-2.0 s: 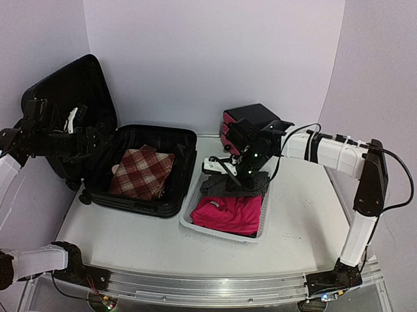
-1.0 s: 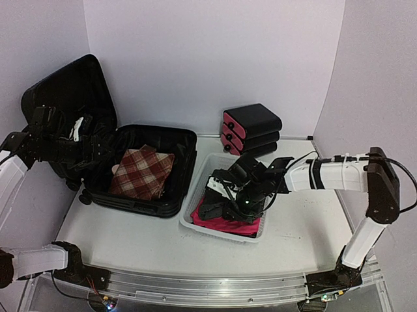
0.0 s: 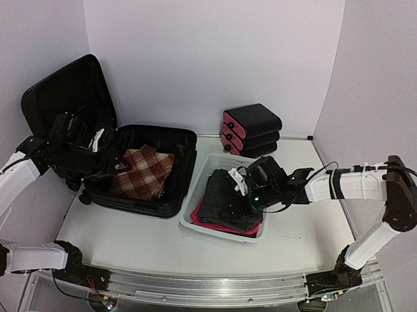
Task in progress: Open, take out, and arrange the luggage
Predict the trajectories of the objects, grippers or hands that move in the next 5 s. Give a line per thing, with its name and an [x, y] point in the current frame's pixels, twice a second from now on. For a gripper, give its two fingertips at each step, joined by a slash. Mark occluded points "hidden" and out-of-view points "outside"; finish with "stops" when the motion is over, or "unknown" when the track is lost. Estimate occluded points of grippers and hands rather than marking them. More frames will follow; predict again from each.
robot's left gripper: [117, 172]/[131, 167] [132, 178]/[147, 174] [134, 182]/[152, 182] [116, 178]/[136, 175] [106, 181]/[126, 182] [110, 189]/[129, 188] [115, 191]/[127, 190] [122, 187]/[126, 186] [127, 174]/[129, 173] [124, 171]/[128, 169] [108, 185]/[126, 177]
robot's right gripper: [220, 215]/[226, 214] [217, 207]/[234, 200] [235, 196]/[253, 181] [230, 191]/[245, 174] [230, 192]/[245, 175] [227, 194]/[241, 175] [217, 187]/[230, 168] [197, 181]/[209, 163] [172, 178]/[183, 160] [162, 190]/[173, 172] [170, 184]/[181, 165]

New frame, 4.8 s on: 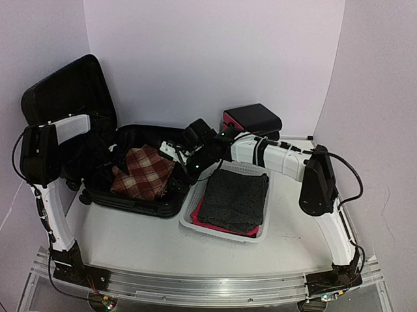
robot's left gripper: [112, 181]/[128, 174] [111, 190]/[128, 182] [117, 194]/[125, 190] [125, 179]/[127, 178] [127, 163]/[128, 161] [127, 161]/[129, 158] [129, 156]/[131, 154] [123, 165]/[128, 159] [107, 174]/[121, 160] [116, 187]/[127, 174] [120, 185]/[131, 170]
robot's right gripper: [170, 189]/[181, 171] [170, 185]/[181, 165] [166, 180]/[176, 160] [163, 180]/[172, 159] [153, 185]/[161, 164] [147, 189]/[157, 168] [157, 179]/[171, 159] [173, 172]/[189, 151] [175, 177]/[190, 155] [182, 184]/[195, 161] [187, 181]/[200, 158]

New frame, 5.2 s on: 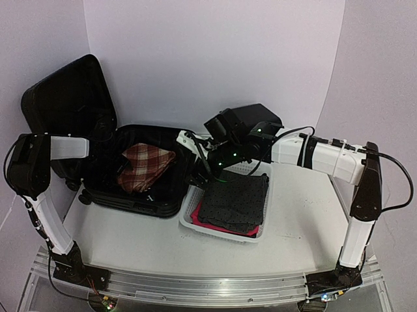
red plaid cloth: [143, 166] [143, 166] [143, 165] [142, 165] [139, 165] [132, 163] [144, 143] [184, 127] [228, 132] [245, 143] [247, 166]
robot's left gripper: [120, 186]/[131, 169] [120, 189]/[130, 176] [122, 182]/[125, 178] [121, 175]/[124, 170] [121, 170]/[122, 168] [116, 153]/[117, 150] [124, 121]/[125, 118] [169, 107]/[170, 103] [217, 116]/[218, 113] [241, 129]/[242, 125] [233, 179]/[234, 176]
robot's right gripper: [187, 182]/[200, 158] [187, 182]/[201, 158] [188, 184]/[202, 160] [188, 184]/[202, 160] [189, 183]/[202, 160] [199, 167]/[217, 148] [228, 161]/[248, 147] [260, 153]/[284, 144] [281, 154]/[305, 146] [285, 162]/[309, 154] [287, 180]/[309, 171]

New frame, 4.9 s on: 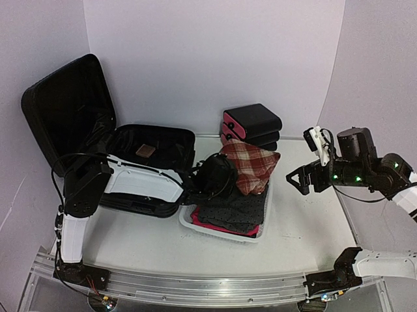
red plaid cloth: [248, 165] [244, 169] [239, 179] [237, 188] [235, 193] [235, 193] [234, 194] [233, 196] [232, 197] [233, 197] [236, 197]
robot's left gripper: [234, 176]/[235, 173] [237, 173]/[238, 170] [233, 187]/[234, 185] [232, 198]/[233, 196] [226, 212]/[230, 202] [206, 228]/[224, 212] [190, 184]/[201, 180] [214, 221]/[219, 221] [193, 203]/[208, 203] [209, 180]/[222, 179] [184, 190]/[200, 189]
robot's right gripper: [288, 177]/[310, 168] [287, 189]/[308, 181] [289, 192]/[310, 184] [289, 194]/[309, 186] [289, 195]/[310, 187] [289, 192]/[311, 184] [247, 181]/[259, 189] [235, 216]/[244, 223] [250, 204]/[264, 208] [235, 175]/[251, 184] [242, 172]/[258, 182]

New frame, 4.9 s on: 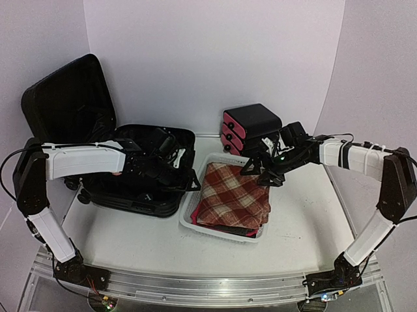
dark grey dotted garment: [233, 200] [247, 201] [263, 202] [285, 200] [307, 199] [311, 198] stops
red plaid cloth: [234, 197] [248, 197] [265, 196] [287, 195] [310, 194] [314, 194] stops
white plastic basket: [229, 198] [242, 199] [258, 199] [282, 198] [306, 197] [310, 197] stops
crimson garment: [227, 213] [241, 214] [258, 214] [281, 210] [305, 207] [309, 207] stops
black and pink drawer box: [251, 132] [251, 132] [251, 132] [251, 132] [251, 132] [251, 132] [251, 132] [251, 132] [250, 132] [245, 134] [241, 137]
robot's left gripper: [184, 189]/[200, 189] [191, 199]/[200, 200] [244, 205]/[248, 205] [269, 215]/[273, 214] [279, 207]/[285, 203] [262, 211]/[283, 212] [154, 159]/[174, 160] [147, 185]/[169, 191] [161, 174]/[183, 176] [174, 166]/[195, 166] [200, 135]/[219, 134]
robot's right gripper: [241, 173]/[257, 183] [272, 165]/[288, 171] [298, 180]/[317, 182] [308, 186]/[329, 186] [308, 186]/[329, 186] [307, 186]/[329, 186] [279, 175]/[302, 175] [272, 118]/[289, 130] [268, 115]/[277, 130] [263, 116]/[267, 131] [263, 122]/[268, 139]

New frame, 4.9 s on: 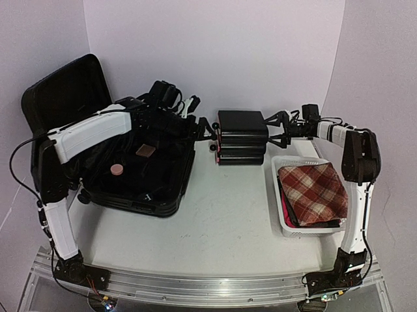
black and pink drawer box: [241, 137] [241, 137] [242, 137] [247, 139] [246, 145] [243, 150] [243, 151] [243, 154] [243, 157] stops
robot's left gripper: [195, 139]/[214, 137] [211, 136]/[229, 134] [221, 134]/[236, 131] [231, 146]/[246, 144] [256, 164]/[272, 167] [210, 112]/[224, 108] [211, 130]/[224, 125] [214, 138]/[224, 132] [212, 157]/[225, 152] [193, 153]/[209, 153] [229, 172]/[246, 177]
robot's right gripper: [263, 123]/[267, 140] [265, 124]/[272, 141] [260, 120]/[268, 137] [265, 119]/[271, 135] [263, 119]/[269, 135] [276, 121]/[286, 139] [271, 128]/[280, 148] [263, 132]/[272, 152] [261, 136]/[270, 155] [273, 144]/[287, 158] [290, 166]/[307, 177]

